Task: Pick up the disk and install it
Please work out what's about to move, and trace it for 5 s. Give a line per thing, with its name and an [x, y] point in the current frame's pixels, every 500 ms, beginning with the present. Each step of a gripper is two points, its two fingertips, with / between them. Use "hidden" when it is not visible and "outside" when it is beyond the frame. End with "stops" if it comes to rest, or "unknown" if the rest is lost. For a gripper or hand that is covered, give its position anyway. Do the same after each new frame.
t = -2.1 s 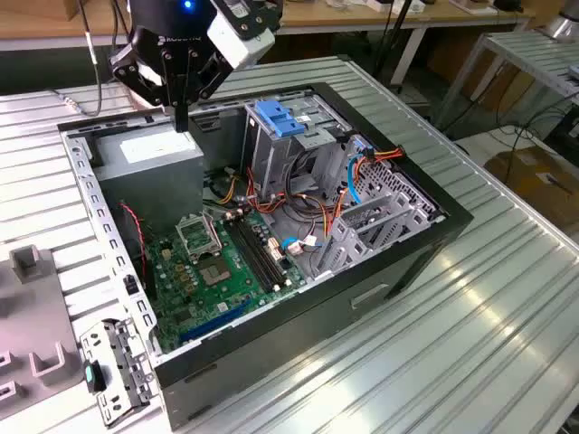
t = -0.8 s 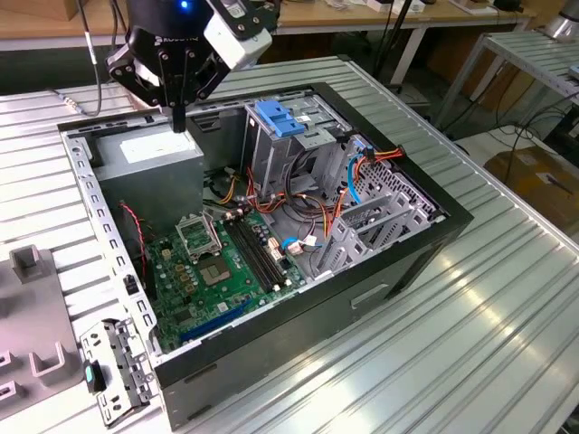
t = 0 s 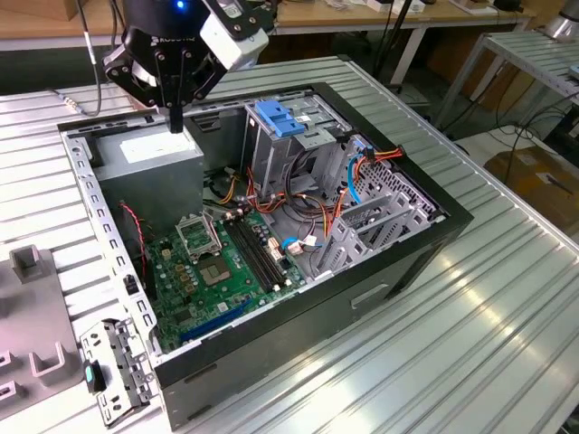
gripper: [178, 131]/[178, 131] [177, 131]/[176, 131] [176, 131]/[176, 131] [173, 132]/[173, 132] [167, 133]/[166, 133] [161, 135]/[160, 135] [154, 136]/[154, 136] [147, 138]/[146, 138] [140, 139]/[140, 139] [135, 140]/[134, 140] [128, 142]/[127, 142]

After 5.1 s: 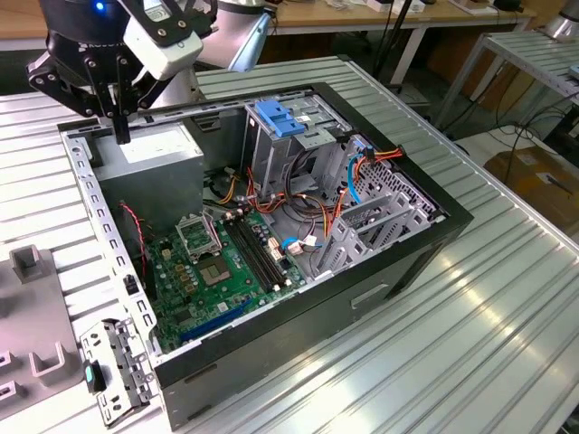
gripper: [127, 142]/[126, 142] [120, 144]/[120, 144] [116, 145]/[115, 145] [116, 145]/[115, 145] [109, 146]/[108, 146] [95, 146]/[94, 146] [78, 145]/[77, 145] [62, 147]/[61, 147] [42, 149]/[41, 149] [20, 152]/[20, 152] outside

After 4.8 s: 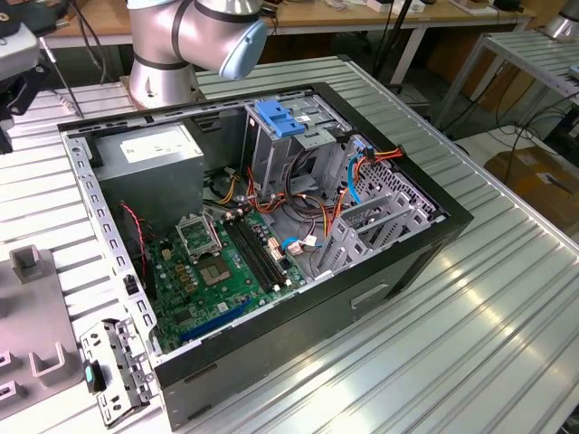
gripper: [8, 155]/[7, 155] outside outside outside outside outside outside outside outside outside outside

